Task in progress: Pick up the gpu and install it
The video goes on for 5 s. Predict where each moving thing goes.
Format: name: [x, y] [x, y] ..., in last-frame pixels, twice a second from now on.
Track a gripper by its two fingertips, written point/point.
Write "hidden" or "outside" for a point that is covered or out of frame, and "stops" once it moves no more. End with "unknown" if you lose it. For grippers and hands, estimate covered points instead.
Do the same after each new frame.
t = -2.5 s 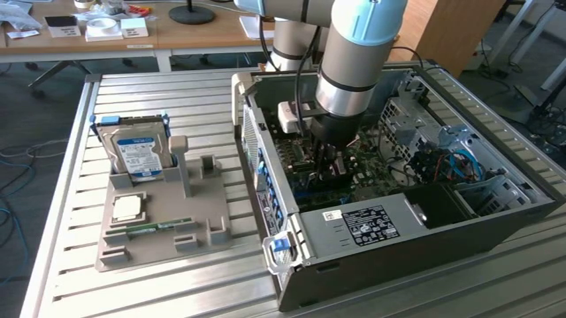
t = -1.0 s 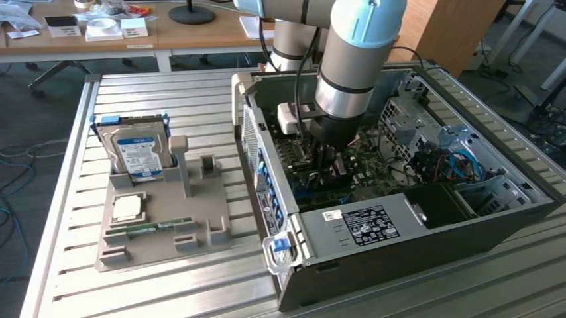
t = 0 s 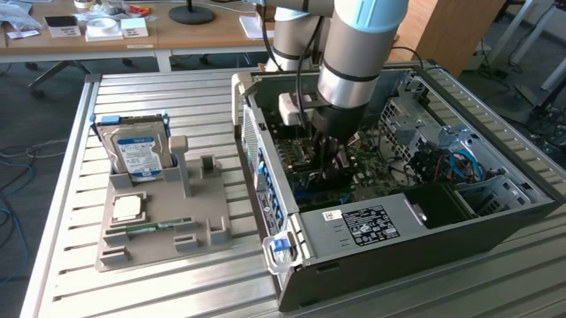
gripper: [317, 165]/[323, 180] [319, 157]/[326, 172] [322, 148]/[329, 164] [324, 140]/[331, 156] [326, 136]/[333, 151] [326, 135]/[333, 151] [326, 135]/[333, 151] [326, 135]/[333, 151] [327, 140]/[331, 148] stops

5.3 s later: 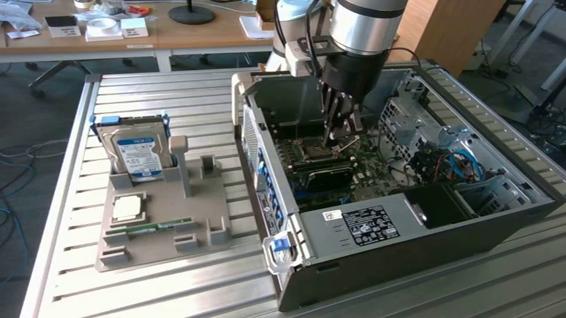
gripper: [329, 143]/[329, 144] [329, 143]/[329, 144] [328, 146]/[328, 147] [328, 148]/[328, 148] [330, 148]/[330, 148] [331, 151]/[331, 151] [331, 154]/[331, 154] [330, 156]/[330, 156] stops

